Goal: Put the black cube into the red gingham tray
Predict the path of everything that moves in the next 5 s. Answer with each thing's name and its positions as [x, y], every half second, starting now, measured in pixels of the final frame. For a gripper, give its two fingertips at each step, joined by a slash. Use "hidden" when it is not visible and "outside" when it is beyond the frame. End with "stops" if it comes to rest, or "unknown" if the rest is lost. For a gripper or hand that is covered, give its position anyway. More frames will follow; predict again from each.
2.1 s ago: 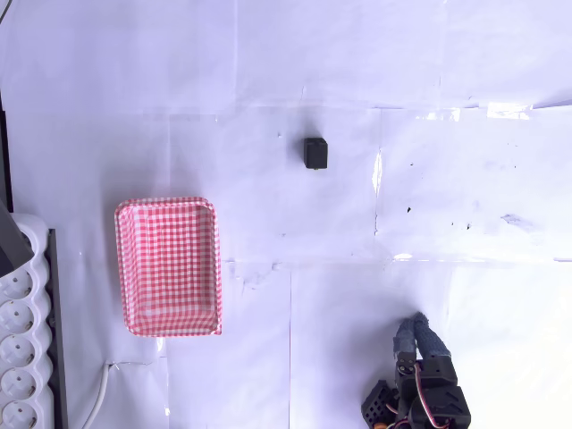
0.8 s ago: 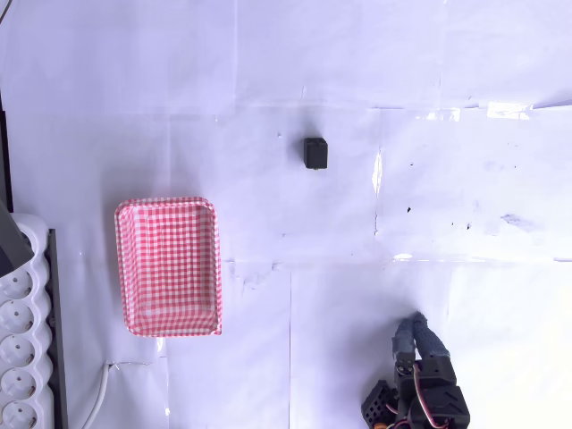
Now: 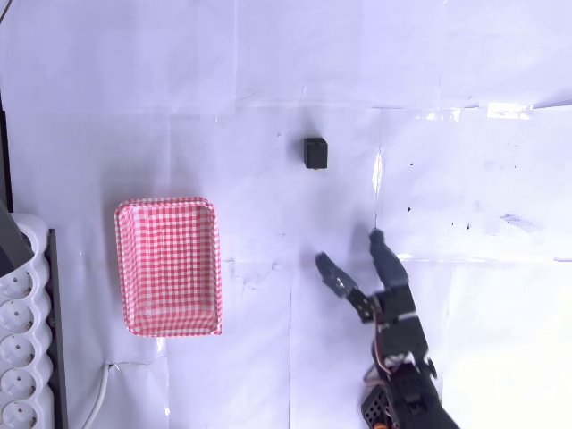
black cube: [316, 153] [316, 153] [316, 153] [316, 153] [316, 153] [316, 153] [316, 153] [316, 153] [321, 148] [324, 141] [297, 210]
robot gripper: [319, 256]/[376, 231] [302, 225]/[359, 193] [285, 218]/[354, 169] [271, 208]/[348, 149] [264, 194]/[339, 135] [262, 183]/[335, 125] [267, 167]/[334, 121] [274, 149]/[333, 116] [294, 133]/[333, 115] [299, 127]/[334, 113] [275, 206]/[314, 196]

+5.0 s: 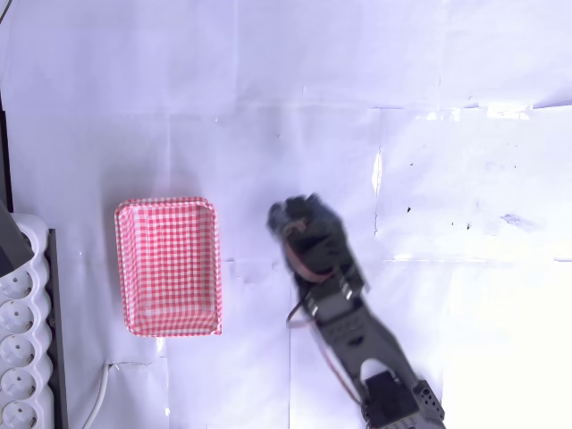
black cube: [297, 210] [206, 289] [159, 283] [165, 272] [172, 265] stops
robot gripper: [275, 206]/[314, 196] [185, 285]/[221, 261] [139, 282]/[167, 253] [145, 278]/[173, 244] [131, 301]/[175, 247] [238, 315]/[275, 272] [421, 300]/[439, 291] [409, 304]/[422, 299] [406, 321]/[418, 315] stops

